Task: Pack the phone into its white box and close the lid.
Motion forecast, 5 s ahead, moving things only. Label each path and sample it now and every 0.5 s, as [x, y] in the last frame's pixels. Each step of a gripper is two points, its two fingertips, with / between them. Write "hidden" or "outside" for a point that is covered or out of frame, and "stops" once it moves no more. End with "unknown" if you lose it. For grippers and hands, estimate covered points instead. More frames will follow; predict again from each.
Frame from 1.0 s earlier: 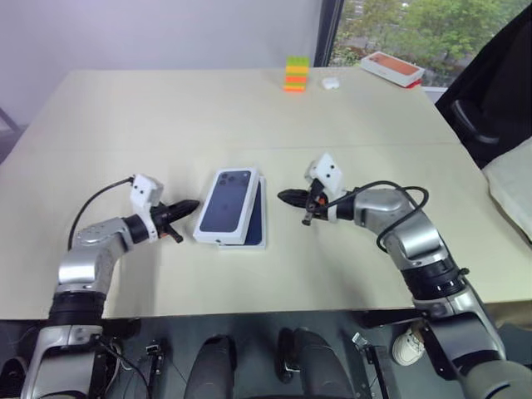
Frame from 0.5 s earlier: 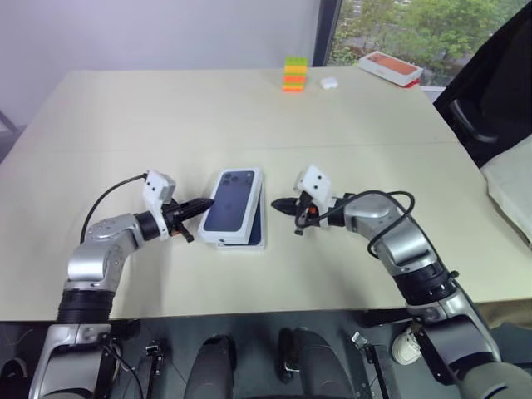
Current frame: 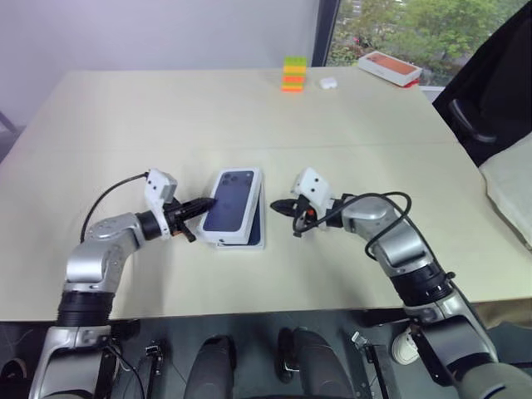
white box lid with blue phone picture: [231, 205] [231, 205] [238, 205] [243, 206] [246, 211] [247, 214] [246, 217] stops
white phone box base: [243, 213] [243, 213] [243, 213] [243, 213] [246, 216] [247, 218] [246, 221] [246, 224] [246, 224] [246, 224] hidden
left gripper: [216, 199]/[215, 202] [205, 214]/[205, 216] [213, 213]/[212, 215] [218, 211]/[218, 214] [221, 219]/[221, 222] [222, 229]/[221, 232] [220, 234]/[219, 238] [218, 238]/[217, 240] [218, 212]/[217, 214] [224, 204]/[223, 206] [225, 206]/[224, 209]
right gripper: [270, 204]/[271, 206] [275, 198]/[276, 200] [275, 204]/[275, 207] [274, 212]/[275, 214] [273, 220]/[274, 223] [273, 229]/[274, 232] [272, 231]/[273, 234] [272, 242]/[273, 244] [274, 207]/[274, 209] [270, 200]/[271, 203] [272, 201]/[273, 204]

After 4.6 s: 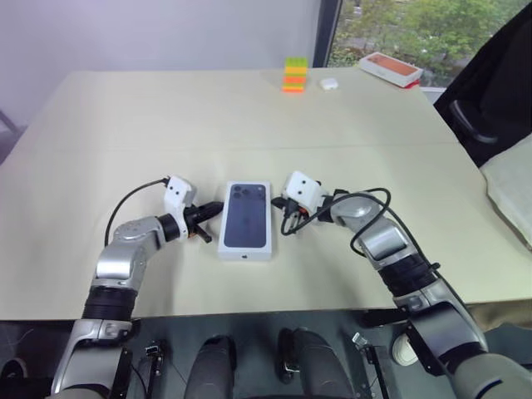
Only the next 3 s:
left gripper: [224, 204]/[224, 206] [225, 207]/[224, 209] [226, 210]/[225, 213] [228, 204]/[227, 207] [237, 175]/[236, 178] [243, 202]/[242, 204] [248, 234]/[247, 236]
right gripper: [271, 200]/[272, 203] [272, 202]/[273, 204] [273, 203]/[274, 205] [273, 199]/[273, 201] [268, 184]/[268, 186] [261, 210]/[262, 212] [263, 248]/[264, 250]

